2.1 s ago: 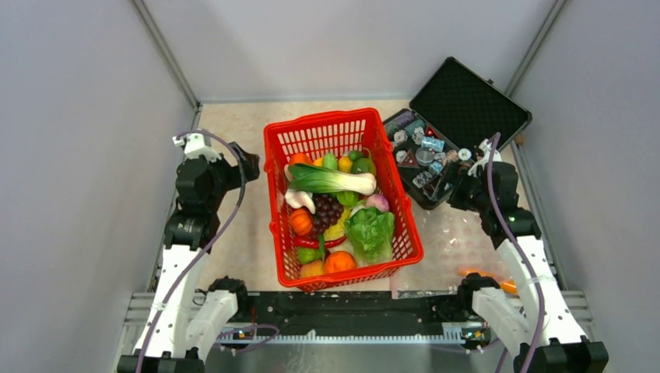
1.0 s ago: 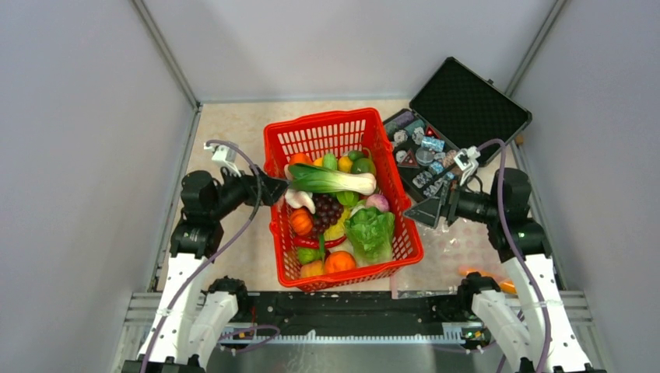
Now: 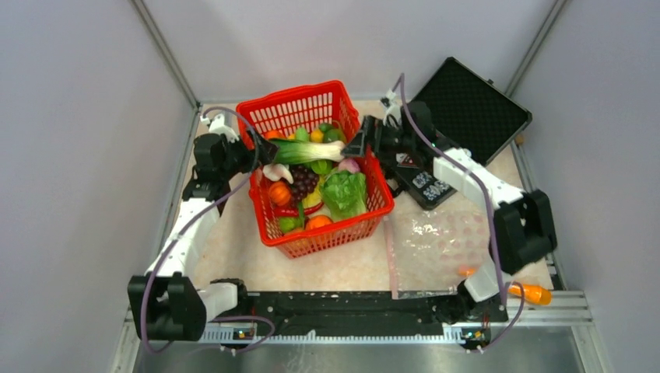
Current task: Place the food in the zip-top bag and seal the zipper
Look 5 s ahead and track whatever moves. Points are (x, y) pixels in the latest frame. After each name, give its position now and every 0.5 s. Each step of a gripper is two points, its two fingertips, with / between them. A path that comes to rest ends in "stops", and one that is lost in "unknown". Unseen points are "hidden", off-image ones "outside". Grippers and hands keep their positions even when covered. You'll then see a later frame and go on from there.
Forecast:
red plastic basket: (313, 169) (311, 159) stops
orange fruit: (319, 226) (318, 213) (319, 208) (319, 208) (319, 208) (319, 208) (319, 208) (319, 208) hidden (319, 208) (319, 208)
red chili pepper: (297, 210) (297, 200) (299, 196) (299, 196) (299, 196) (299, 196) (299, 196) (299, 196) hidden (299, 196) (299, 196)
robot's left gripper: (257, 155)/(280, 147) (245, 143)/(268, 132) (222, 163)/(249, 152) (242, 169)/(267, 168) (243, 169)/(268, 168) (242, 169)/(267, 167) (244, 169)/(269, 168) (279, 172)/(299, 187) (347, 204)/(364, 231) (327, 192)/(350, 217) (321, 187)/(346, 211)
robot's right gripper: (340, 152)/(358, 155) (353, 109)/(373, 112) (413, 154)/(434, 156) (395, 229)/(412, 231) (386, 233)/(400, 234) (388, 233)/(395, 234) (395, 234)/(395, 234) (402, 215)/(402, 215) (405, 216)/(408, 216) (380, 238)/(402, 237) (375, 231)/(392, 231)

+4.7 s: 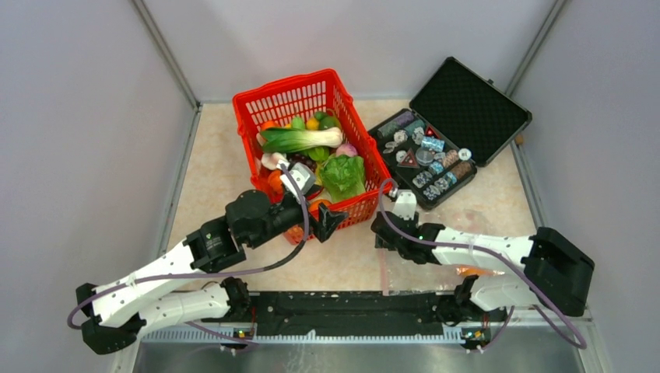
clear zip-top bag: (433, 252) (434, 252) (440, 250) (446, 246) (446, 244) (445, 241) (442, 240) (438, 239) (433, 237) (429, 235) (429, 233)
robot's left gripper: (324, 189)/(348, 214) (320, 186)/(345, 209) (323, 188)/(349, 211) (357, 205)/(375, 234) (381, 221)/(401, 250) (389, 216)/(411, 239) (393, 225)/(409, 240) (398, 231)/(406, 238) (399, 229)/(399, 229) (396, 224)/(396, 224) (394, 220)/(394, 220)
robot's right gripper: (379, 234)/(398, 234) (379, 232)/(390, 232) (390, 231)/(390, 231) (413, 215)/(413, 215) (415, 207)/(415, 207) (413, 208)/(413, 208) (414, 208)/(414, 208) (415, 208)/(415, 208) (408, 210)/(417, 212) (403, 213)/(411, 214) (398, 216)/(402, 216)

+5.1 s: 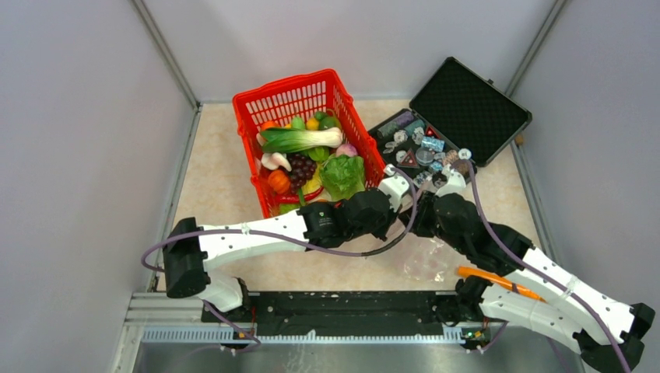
clear zip-top bag: (429, 233) (431, 229) (435, 223) (436, 225) (431, 225) (428, 225) (427, 225) (426, 224) (425, 224) (424, 222) (422, 218)
orange fruit: (319, 208) (319, 208) (319, 208) (319, 208) hidden (319, 208) (319, 208) (319, 205) (320, 200) (329, 189) (350, 188)
robot's left gripper: (396, 220)/(396, 220) (395, 219)/(395, 219) (378, 209)/(378, 209) (383, 211)/(395, 221) (377, 202)/(400, 223) (307, 161)/(338, 168) (302, 192)/(328, 197) (310, 212)/(332, 217) (310, 208)/(327, 212) (304, 187)/(322, 194) (352, 189)/(361, 204)
robot's right gripper: (401, 214)/(405, 214) (410, 208)/(410, 208) (426, 211)/(426, 211) (426, 213)/(426, 213) (416, 209)/(416, 209) (412, 207)/(412, 207) (411, 208)/(411, 208) (410, 207)/(410, 207) (408, 207)/(408, 207) stops

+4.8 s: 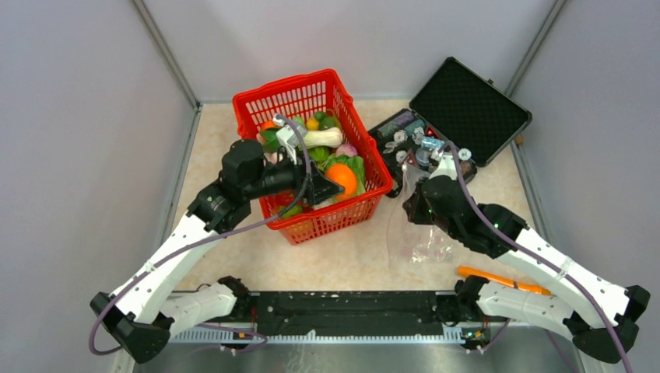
clear zip-top bag: (423, 219) (421, 215) (420, 209) (422, 209) (425, 208) (427, 208) (426, 204) (425, 202) (422, 199) (420, 196) (444, 191)
orange fruit: (341, 181) (368, 202) (391, 220) (396, 222) (401, 224) (405, 225) (412, 221) (417, 216) (413, 221) (408, 228) (450, 209)
robot's left gripper: (332, 179)/(344, 189) (370, 208)/(379, 225) (384, 212)/(393, 231) (381, 209)/(395, 226) (382, 201)/(401, 222) (381, 192)/(401, 218) (374, 192)/(395, 218) (389, 204)/(403, 222) (401, 198)/(401, 198) (396, 190)/(396, 191) (381, 185)/(397, 197)
robot's right gripper: (406, 203)/(406, 203) (403, 200)/(403, 200) (402, 199)/(402, 199) (403, 201)/(403, 201) (412, 203)/(412, 203) (426, 198)/(426, 198) (431, 196)/(431, 196) (427, 193)/(427, 193) (425, 191)/(425, 191) (445, 187)/(445, 187) (440, 188)/(440, 188)

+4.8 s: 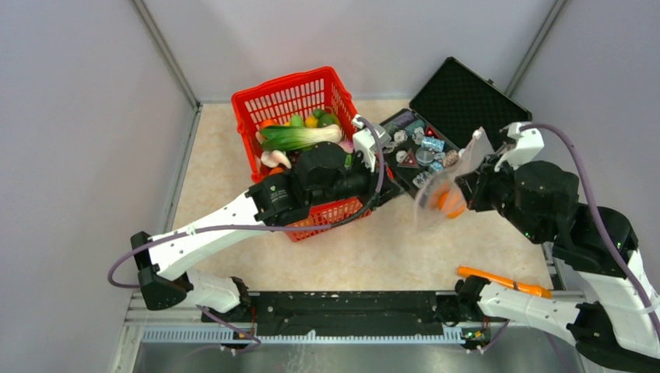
clear zip-top bag: (450, 183) (436, 204) (426, 218) stops
orange fruit: (451, 203) (449, 218) (449, 228) stops
red chili pepper: hidden hidden (302, 195) (302, 195) (302, 195) (303, 195) (304, 195) (305, 196) (308, 194) (312, 191) (321, 193)
robot's left gripper: (400, 187)/(403, 190) (348, 176)/(371, 190) (293, 160)/(321, 166) (296, 176)/(317, 189) (302, 191)/(315, 203) (300, 190)/(312, 204) (293, 196)/(309, 215) (291, 201)/(306, 217) (298, 208)/(303, 212) (302, 200)/(306, 206) (305, 180)/(312, 187)
robot's right gripper: (457, 178)/(457, 178) (423, 194)/(423, 194) (410, 201)/(410, 201) stops

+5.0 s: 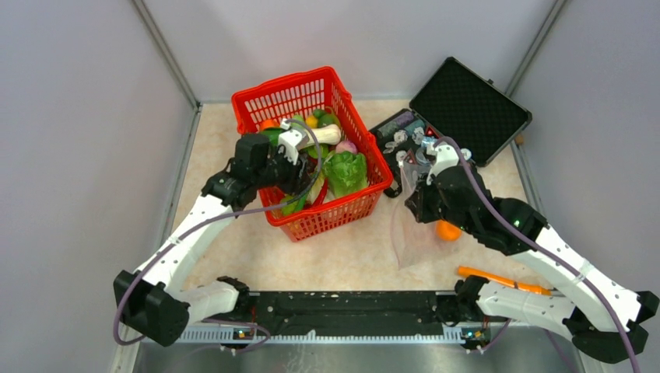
clear zip-top bag: (426, 217) (426, 217) (426, 217) (426, 217) (426, 217) (426, 212) (422, 212) (420, 212) (418, 211) (415, 207) (418, 200)
red chili pepper: (321, 193) (319, 193) (318, 194) (317, 193) (314, 192) (306, 184) (315, 175) (348, 190) (381, 203) (393, 204) (407, 218)
robot's left gripper: (306, 176)/(314, 182) (309, 167)/(325, 177) (314, 190)/(328, 196) (321, 196)/(325, 199) (318, 193)/(321, 196) (311, 171)/(314, 174) (322, 158)/(325, 162) (360, 177)/(361, 182) (392, 192)/(393, 198) (399, 190)/(401, 194) (405, 187)/(409, 196)
robot's right gripper: (408, 201)/(408, 201) (408, 201)/(408, 201) (408, 201)/(408, 201) (408, 201)/(408, 201) (409, 200)/(409, 200) (411, 196)/(411, 196) (407, 194)/(407, 194) (406, 194)/(406, 194) (401, 194)/(401, 194) (402, 191)/(402, 191) (421, 182)/(421, 182)

